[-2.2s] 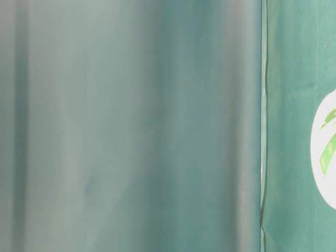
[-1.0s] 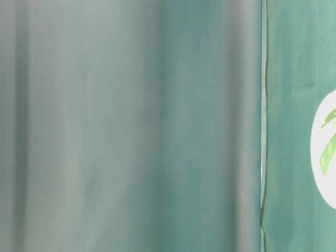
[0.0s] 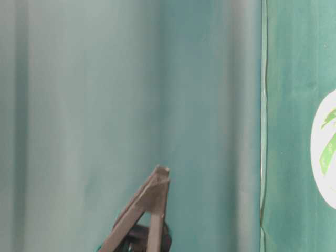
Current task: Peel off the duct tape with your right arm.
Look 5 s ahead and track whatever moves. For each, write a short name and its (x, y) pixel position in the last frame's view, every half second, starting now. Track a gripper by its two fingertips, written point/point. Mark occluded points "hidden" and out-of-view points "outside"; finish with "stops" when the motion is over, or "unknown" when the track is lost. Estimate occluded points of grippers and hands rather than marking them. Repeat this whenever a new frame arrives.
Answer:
white duct tape roll: (330, 151) (330, 151) (330, 151) (330, 151) (330, 151) (330, 151) (330, 151) (330, 151) (329, 153) (316, 161) (276, 161)
left gripper: (160, 166)/(167, 170) (196, 164)/(208, 177) (231, 176)/(256, 204) (259, 176)/(294, 209) (301, 180)/(328, 219) (317, 177)/(335, 217) (326, 171)/(335, 212) (334, 165)/(335, 206) (335, 165)/(335, 190) (328, 171)/(335, 190) (291, 172)/(311, 187)

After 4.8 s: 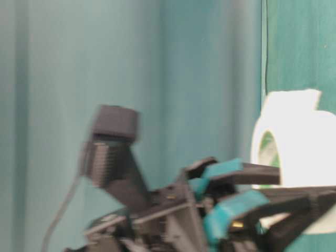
white duct tape roll: (298, 167) (241, 152) (218, 145) (217, 144) (218, 144) (218, 144) (218, 146) (220, 149) (222, 150) stops
left gripper: (315, 178)/(335, 196) (254, 162)/(271, 174) (229, 155)/(245, 164) (229, 154)/(245, 164) (229, 155)/(246, 165) (229, 155)/(246, 165) (230, 155)/(247, 166) (231, 157)/(249, 168) (234, 158)/(251, 170) (234, 158)/(251, 170) (237, 160)/(256, 173)
right gripper: outside outside (168, 8)/(175, 10) (182, 47)/(197, 40) (194, 78)/(214, 69) (193, 84)/(213, 77) (195, 88)/(212, 83) (201, 89)/(210, 87) (204, 87)/(209, 86) stops

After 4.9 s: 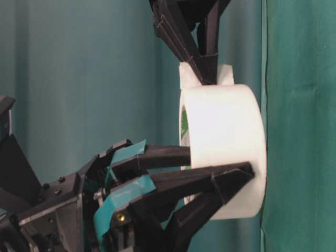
white duct tape roll: (223, 150) (232, 155) (237, 160) (233, 152) (219, 136) (184, 101) (141, 61) (81, 70) (52, 80) (43, 91) (34, 102)
left gripper: (235, 158)/(253, 170) (246, 169)/(268, 185) (251, 177)/(277, 198) (247, 173)/(274, 195) (232, 157)/(258, 178) (201, 126)/(229, 143) (159, 83)/(191, 93) (92, 76)/(117, 84) (52, 80)/(73, 88) (30, 91)/(48, 101) (8, 102)/(23, 114)
right gripper: (206, 86)/(211, 85) (207, 85)/(212, 83) (207, 84)/(212, 83) (207, 89)/(211, 88) (214, 98)/(219, 97) (226, 105)/(231, 104) (232, 107)/(236, 106) (230, 108)/(234, 108) (233, 106)/(238, 106) (240, 102)/(246, 101) (247, 98)/(254, 97)

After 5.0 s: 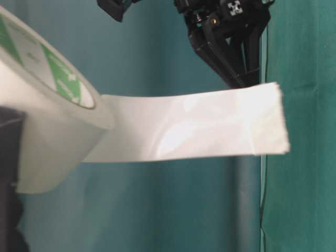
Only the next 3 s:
white duct tape roll: (34, 102) (39, 96) (43, 92) (45, 92) (48, 92) (40, 94) (35, 93)
left gripper: (8, 102)/(23, 114) (26, 97)/(47, 109) (38, 94)/(62, 105) (42, 94)/(67, 104) (47, 94)/(72, 104) (36, 95)/(60, 105) (29, 92)/(53, 101)
right gripper: (247, 98)/(254, 97) (237, 104)/(255, 98) (233, 112)/(259, 104) (237, 122)/(267, 117) (242, 133)/(276, 129) (251, 140)/(267, 141) (256, 143)/(262, 145)

